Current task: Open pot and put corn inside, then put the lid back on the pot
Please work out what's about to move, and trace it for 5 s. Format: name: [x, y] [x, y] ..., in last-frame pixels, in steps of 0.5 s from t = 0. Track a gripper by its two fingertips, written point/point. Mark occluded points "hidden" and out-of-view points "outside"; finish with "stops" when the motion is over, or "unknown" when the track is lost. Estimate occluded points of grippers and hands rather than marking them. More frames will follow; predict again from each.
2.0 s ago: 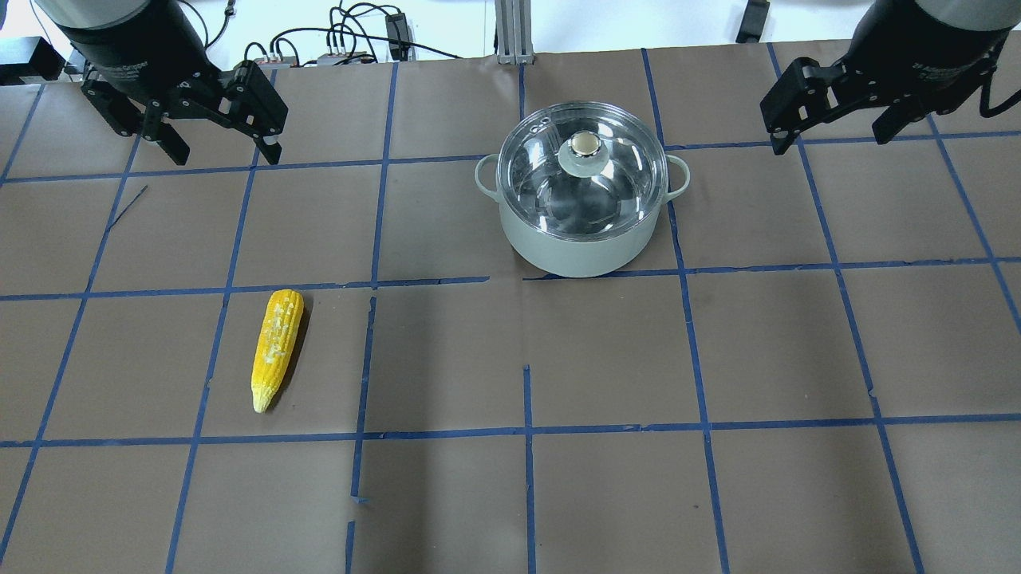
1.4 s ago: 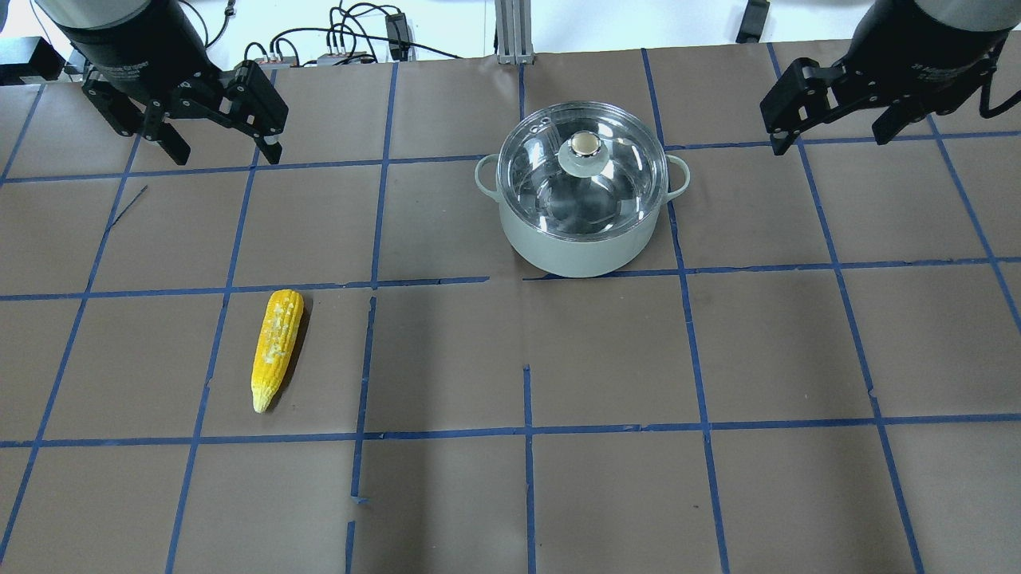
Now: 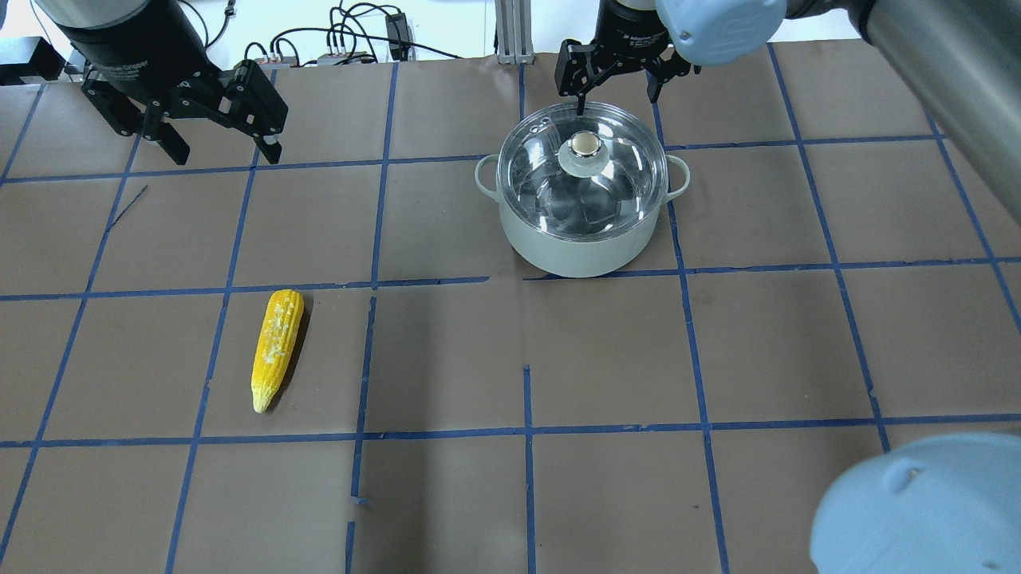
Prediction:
glass pot lid: [582, 169] [582, 169] [582, 169] [582, 169] [582, 169] [582, 169] [582, 169] [583, 169] [584, 169] [598, 144] [685, 94]
robot's left gripper: [189, 158]/[274, 157] [189, 157]/[274, 157] [189, 158]/[274, 157] [189, 158]/[274, 157] [189, 158]/[274, 157] [189, 157]/[274, 157] [189, 157]/[274, 157] [188, 157]/[274, 157] [187, 155]/[273, 155] [188, 157]/[272, 157] [198, 226]/[268, 228]
robot's right gripper: [579, 111]/[646, 102] [567, 132]/[631, 122] [562, 136]/[623, 126] [551, 137]/[608, 127] [546, 145]/[600, 134] [549, 149]/[599, 138] [556, 152]/[599, 142] [560, 153]/[600, 144] [566, 153]/[597, 145] [574, 124]/[606, 117] [661, 56]/[699, 49]

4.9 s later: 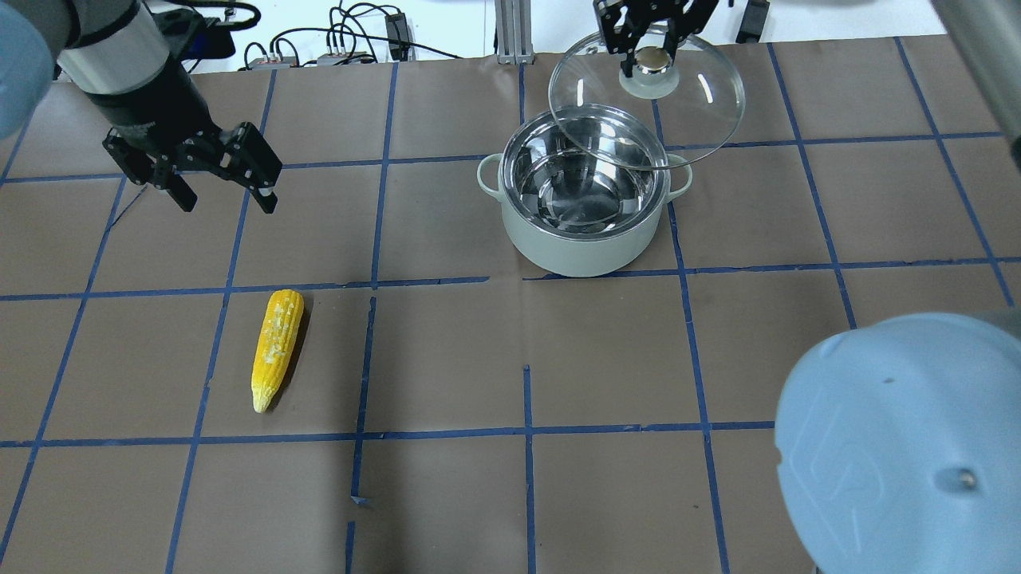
glass pot lid: [646, 99] [781, 84] [824, 149] [810, 201] [809, 204] [808, 206] stops
yellow corn cob: [276, 349] [276, 349] [276, 349] [280, 341] [321, 285] [362, 228] [434, 159] [518, 142] [558, 155] [565, 169] [577, 183]
robot's left gripper: [195, 202]/[270, 204] [215, 277]/[274, 280] [245, 319]/[295, 325] [261, 329]/[300, 334] [280, 306]/[304, 309] [340, 218]/[366, 221] [423, 133]/[450, 134] [514, 103]/[533, 103] [553, 136]/[571, 136] [554, 146]/[572, 147] [531, 140]/[585, 139]
robot's right gripper: [626, 76]/[662, 68] [762, 37]/[809, 32] [804, 124]/[856, 119] [788, 174]/[837, 169] [784, 182]/[833, 177] stops

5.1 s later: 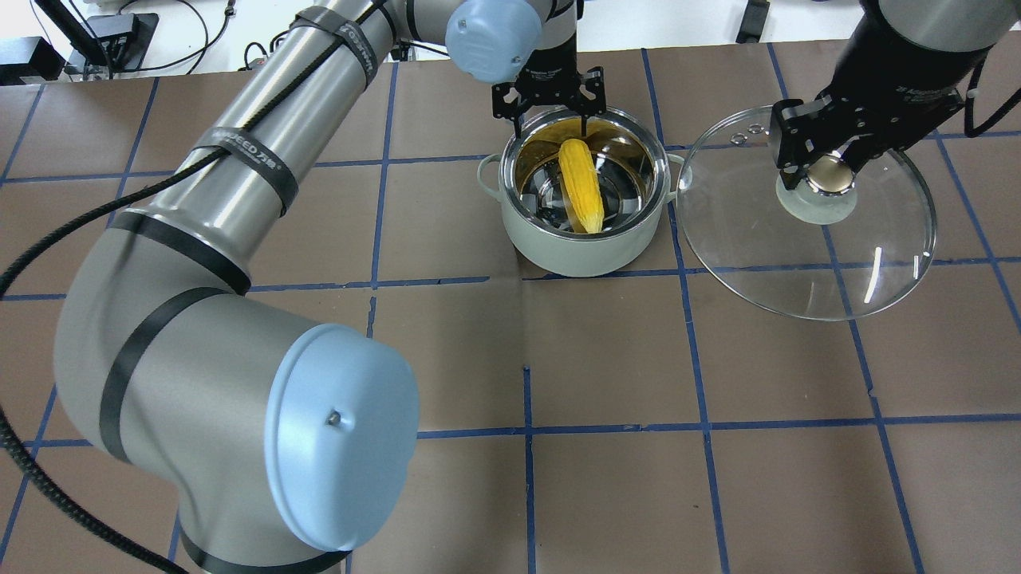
glass pot lid: [806, 212] [768, 188] [686, 167] [624, 159] [601, 153] [596, 149] [592, 153] [587, 158] stops
robot's left gripper: [519, 132]/[578, 130] [418, 92]/[484, 87] [306, 86]/[381, 87] [218, 120]/[303, 120] [175, 176]/[265, 173] [180, 195]/[267, 195] [180, 182]/[267, 182] stops
robot's right gripper: [784, 184]/[832, 179] [753, 164]/[799, 160] [668, 143]/[709, 138] [600, 132]/[636, 126] [581, 133]/[615, 128] [577, 128]/[610, 122] [574, 129]/[606, 124] [567, 134]/[598, 128] stops

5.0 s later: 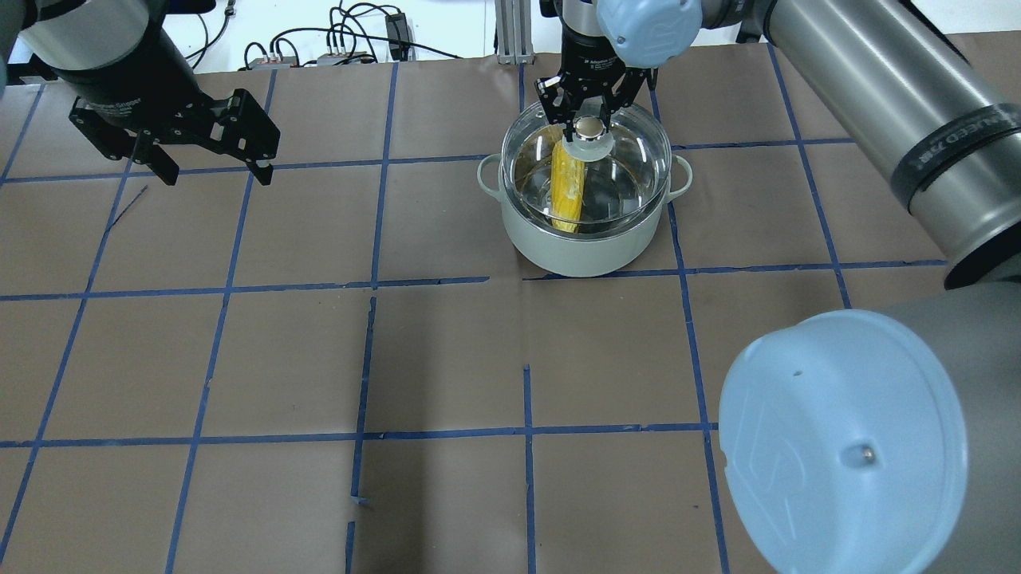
robot's right gripper: [567, 138]/[599, 132] [567, 139]/[599, 133] [567, 141]/[599, 135] [567, 143]/[599, 137] [568, 145]/[600, 139] [562, 149]/[594, 143] [561, 152]/[592, 145] [566, 147]/[598, 141] [567, 146]/[599, 140] [557, 137]/[617, 126] [571, 126]/[631, 114]

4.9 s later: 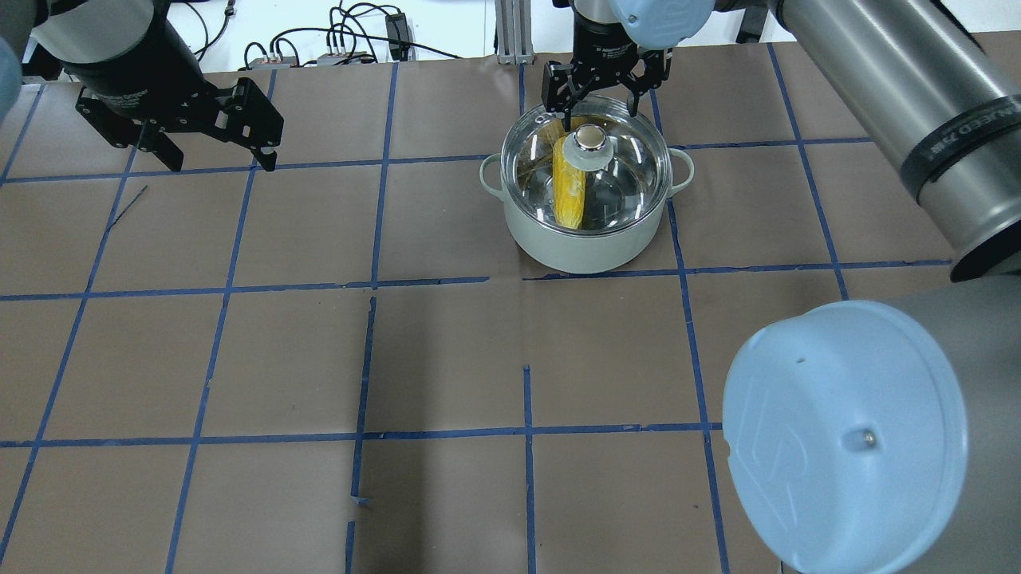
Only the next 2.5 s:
robot's right gripper: [566, 129]/[626, 117] [583, 107]/[647, 94] [624, 51]/[702, 36] [705, 68]/[796, 51] [745, 157]/[839, 144] [748, 174]/[840, 162]

